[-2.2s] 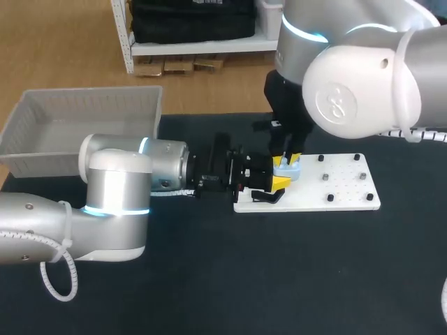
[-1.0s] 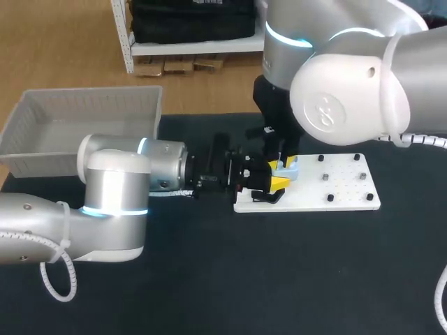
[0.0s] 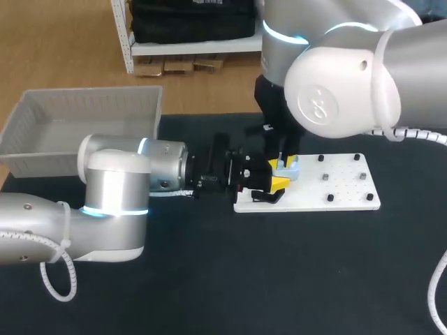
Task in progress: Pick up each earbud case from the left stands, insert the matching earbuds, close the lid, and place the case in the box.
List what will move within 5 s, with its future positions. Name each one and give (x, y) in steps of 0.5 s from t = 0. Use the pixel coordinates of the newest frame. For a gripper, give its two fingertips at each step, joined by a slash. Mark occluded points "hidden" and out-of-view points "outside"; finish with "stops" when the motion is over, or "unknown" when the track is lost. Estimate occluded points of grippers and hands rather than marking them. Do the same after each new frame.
light blue earbud case: (286, 168) (286, 168) (286, 168) (286, 168) (286, 168) (286, 168) (286, 168) (286, 169) (286, 171) (273, 154) (226, 118)
robot's left gripper: (288, 172)/(289, 180) (289, 172)/(289, 180) (289, 172)/(289, 180) (289, 172)/(289, 180) (289, 172)/(289, 180) (289, 172)/(289, 180) (289, 172)/(289, 180) (289, 172)/(289, 180) (289, 172)/(289, 180) (280, 157)/(281, 165) (226, 116)/(228, 124)
robot's right gripper: (277, 168)/(284, 166) (279, 165)/(287, 164) (278, 166)/(286, 165) (275, 165)/(287, 163) (271, 158)/(287, 156) (280, 137)/(322, 139) (290, 146)/(333, 149) (290, 154)/(334, 158) (292, 155)/(336, 160) (306, 134)/(350, 143) (309, 136)/(352, 146)

